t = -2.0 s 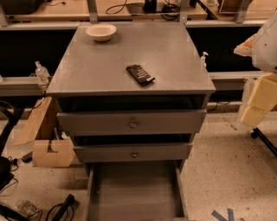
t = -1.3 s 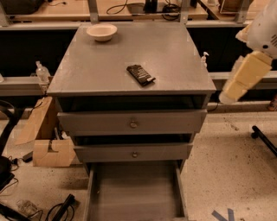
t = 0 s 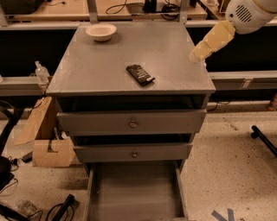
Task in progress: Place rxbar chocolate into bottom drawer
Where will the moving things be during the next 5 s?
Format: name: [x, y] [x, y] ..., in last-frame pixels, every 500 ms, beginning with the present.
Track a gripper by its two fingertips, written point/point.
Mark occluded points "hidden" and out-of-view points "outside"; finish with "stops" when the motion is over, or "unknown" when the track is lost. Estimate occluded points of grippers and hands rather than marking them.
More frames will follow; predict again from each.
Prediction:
black rxbar chocolate bar: [140, 75] [140, 75] [140, 75] [140, 75] [140, 75] [140, 75] [140, 75] [141, 74] [145, 74] [148, 73] [155, 66]
robot gripper with yellow fingers: [192, 59]/[234, 25] [173, 57]/[216, 33] [154, 54]/[198, 41] [143, 61]/[186, 51] [133, 68]/[173, 60] [126, 75]/[164, 67] [127, 81]/[162, 71] [129, 81]/[161, 71] [135, 79]/[158, 71] [141, 76]/[155, 71] [149, 69]/[161, 64]

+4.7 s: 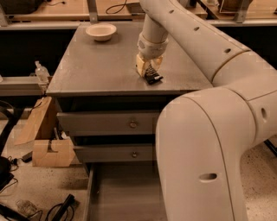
black rxbar chocolate bar: [149, 73] [158, 63] [171, 69] [184, 83] [198, 97] [198, 105] [192, 110] [180, 123] [164, 144] [159, 153] [155, 161]
robot gripper with yellow fingers: [142, 76]/[155, 71] [152, 65]/[164, 61] [164, 71]/[175, 66] [178, 85]/[187, 78] [192, 99]/[200, 91] [191, 107]/[198, 98] [185, 113]/[192, 104] [174, 126]/[180, 116] [158, 147]/[164, 137] [154, 155]/[160, 145] [150, 164]/[156, 153]

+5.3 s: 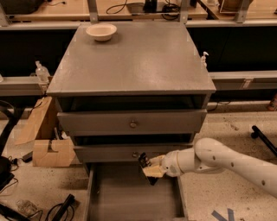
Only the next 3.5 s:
black rxbar chocolate bar: [148, 169] [142, 178] [140, 183] [139, 185] [138, 188] [140, 188] [139, 189] [137, 196]
robot gripper with yellow fingers: [144, 171]/[149, 162] [138, 180]/[143, 171] [136, 185]/[141, 176] [136, 187]/[140, 179] [135, 190]/[140, 182] [136, 190]/[141, 182] [136, 191]/[140, 183] [134, 194]/[139, 184]

